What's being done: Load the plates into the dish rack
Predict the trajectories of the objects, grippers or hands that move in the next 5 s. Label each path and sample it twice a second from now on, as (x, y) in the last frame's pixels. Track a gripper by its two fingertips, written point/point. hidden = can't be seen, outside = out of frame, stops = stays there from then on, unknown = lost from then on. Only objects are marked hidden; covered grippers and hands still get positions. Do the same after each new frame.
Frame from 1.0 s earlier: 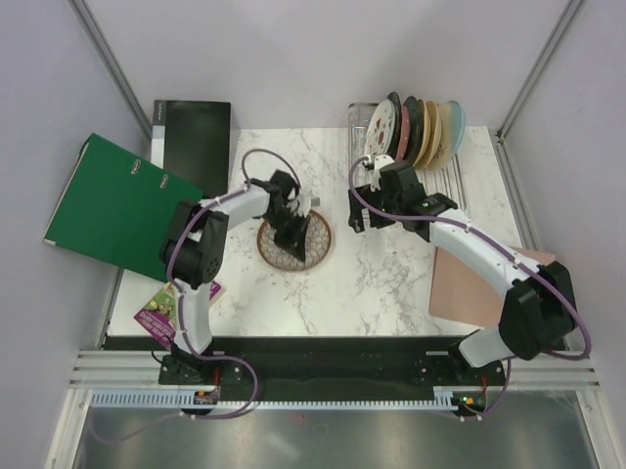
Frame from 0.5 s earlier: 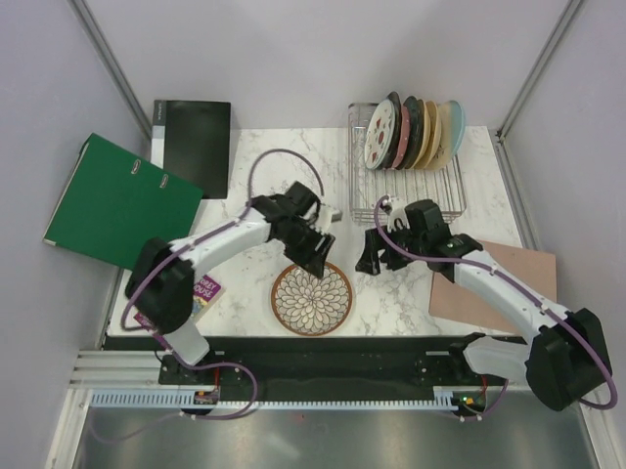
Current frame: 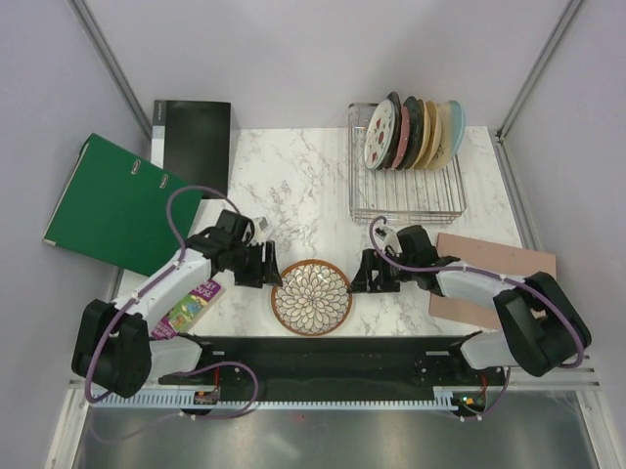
brown-rimmed flower-pattern plate: (312, 298) (312, 298) (315, 295) (319, 259) (330, 147) (356, 116) (376, 113) (375, 112) (375, 112) (373, 115) (366, 120)
robot's left gripper: (263, 284)/(281, 283) (278, 296)/(282, 295) (283, 297)/(283, 297) (272, 265)/(285, 263) (237, 201)/(256, 201) (237, 221)/(254, 219) (239, 222)/(256, 220) (239, 222)/(256, 220) (240, 226)/(257, 223) stops
robot's right gripper: (348, 290)/(366, 290) (331, 290)/(346, 290) (334, 288)/(338, 288) (345, 278)/(345, 278) (360, 130)/(360, 130) (385, 114)/(385, 114) (394, 105)/(394, 105) (388, 110)/(388, 110) (392, 109)/(392, 109) (386, 113)/(386, 113) (379, 123)/(379, 123)

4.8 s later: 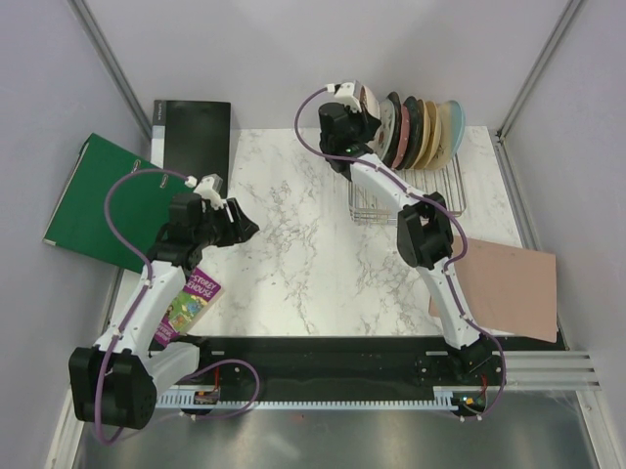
brown-rimmed flower-pattern plate: (366, 120) (367, 121) (353, 129) (352, 132) (352, 133) (352, 133) (354, 133) (362, 131) (362, 131) stops
robot's left gripper: (240, 229)/(257, 226) (240, 229)/(257, 227) (242, 230)/(258, 227) (246, 229)/(261, 226) (246, 227)/(261, 224) (244, 223)/(259, 221) (240, 225)/(256, 222) (241, 230)/(256, 226) (241, 230)/(256, 226) (242, 230)/(257, 227) (236, 208)/(261, 206)
robot's right gripper: (379, 121)/(379, 121) (378, 125)/(378, 125) (362, 131)/(368, 131) (346, 159)/(359, 155) (345, 147)/(363, 141) (327, 120)/(327, 120) (318, 151)/(318, 151) (347, 137)/(347, 137) (338, 137)/(347, 134) (328, 120)/(347, 113) (352, 78)/(387, 71)

